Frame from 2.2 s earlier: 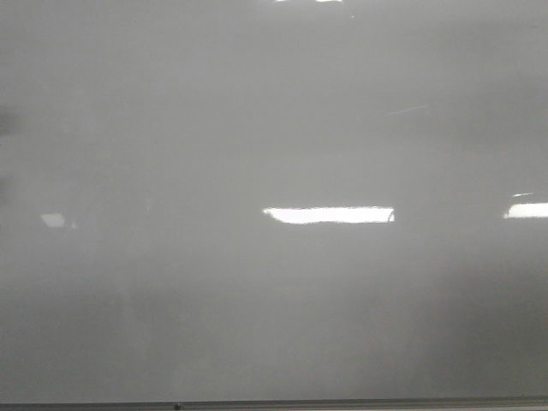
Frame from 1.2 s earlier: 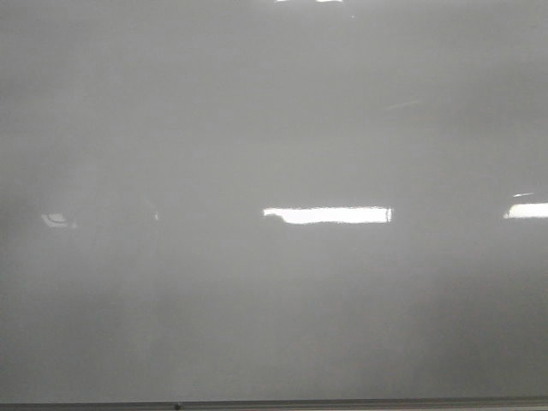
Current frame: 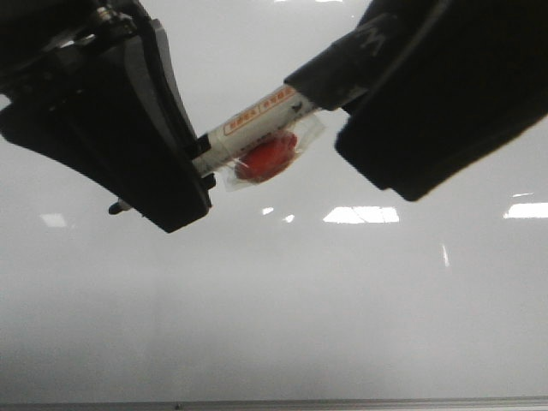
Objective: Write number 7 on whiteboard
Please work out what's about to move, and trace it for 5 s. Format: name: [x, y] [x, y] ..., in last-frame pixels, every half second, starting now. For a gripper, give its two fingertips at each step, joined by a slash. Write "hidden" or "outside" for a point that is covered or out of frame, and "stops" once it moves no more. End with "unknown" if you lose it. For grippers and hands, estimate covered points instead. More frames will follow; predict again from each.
white marker with red attachment: [265, 117] [279, 122] [294, 127] [436, 55] [431, 26] [388, 26] [390, 35] [418, 66] [411, 90] [423, 52] [435, 71]
left gripper: [188, 219]/[209, 182] [177, 190]/[201, 146] [165, 162]/[192, 110] [37, 48]/[55, 24] [2, 18]/[15, 4] [2, 17]/[13, 4] [3, 16]/[14, 2] [3, 16]/[15, 2] [29, 35]/[49, 12] [165, 105]/[190, 66] [366, 186]/[377, 147]
right gripper: [372, 174]/[349, 101] [367, 150]/[339, 89] [362, 127]/[328, 77] [494, 44]/[469, 17] [478, 19]/[461, 1] [420, 21]/[407, 4] [417, 30]/[403, 10] [446, 64]/[433, 43] [468, 84]/[445, 59] [525, 35]/[483, 2] [538, 44]/[488, 5]

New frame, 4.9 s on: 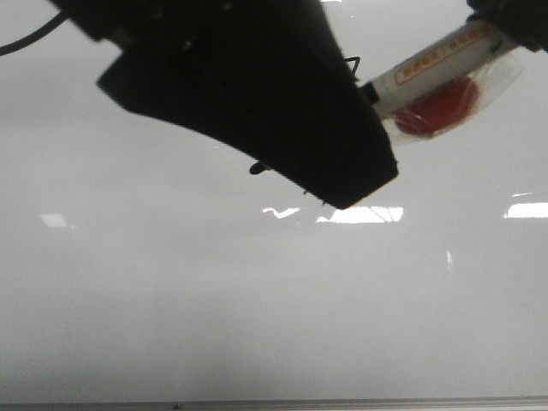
white marker with red attachment: [435, 71] [435, 71] [401, 68] hidden hidden hidden hidden hidden hidden hidden hidden
left gripper: [368, 190]/[378, 150] [358, 170]/[372, 136] [325, 154]/[340, 123] outside outside outside outside outside outside outside outside

